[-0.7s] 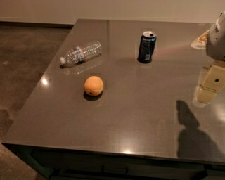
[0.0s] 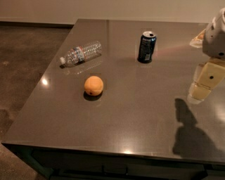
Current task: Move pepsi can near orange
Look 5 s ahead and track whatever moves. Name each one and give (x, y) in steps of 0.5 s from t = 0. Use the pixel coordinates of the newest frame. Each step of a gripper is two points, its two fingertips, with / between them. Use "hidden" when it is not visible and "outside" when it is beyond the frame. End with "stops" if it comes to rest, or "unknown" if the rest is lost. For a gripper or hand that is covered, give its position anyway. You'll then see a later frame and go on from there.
robot gripper: (192, 101)/(191, 44) (178, 89)/(188, 40) (169, 77)/(184, 38) (161, 65)/(181, 37) (155, 55)/(174, 37) (149, 53)/(169, 37) (144, 51)/(165, 36) (141, 50)/(161, 35) (138, 49)/(157, 35) (137, 49)/(153, 35) (139, 47)/(149, 36)

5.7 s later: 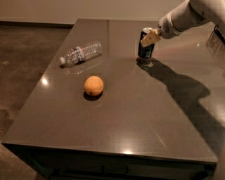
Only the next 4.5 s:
blue pepsi can: (147, 43) (143, 44) (139, 47) (133, 55) (129, 60) (125, 64) (122, 67) (120, 70) (118, 72) (117, 74)
robot gripper: (142, 44)/(146, 36) (139, 46)/(143, 37) (135, 50)/(140, 40) (129, 58)/(134, 47) (125, 64)/(130, 53) (122, 69)/(126, 57) (120, 72)/(124, 60) (118, 75)/(121, 63) (116, 77)/(120, 65) (115, 79)/(118, 67)

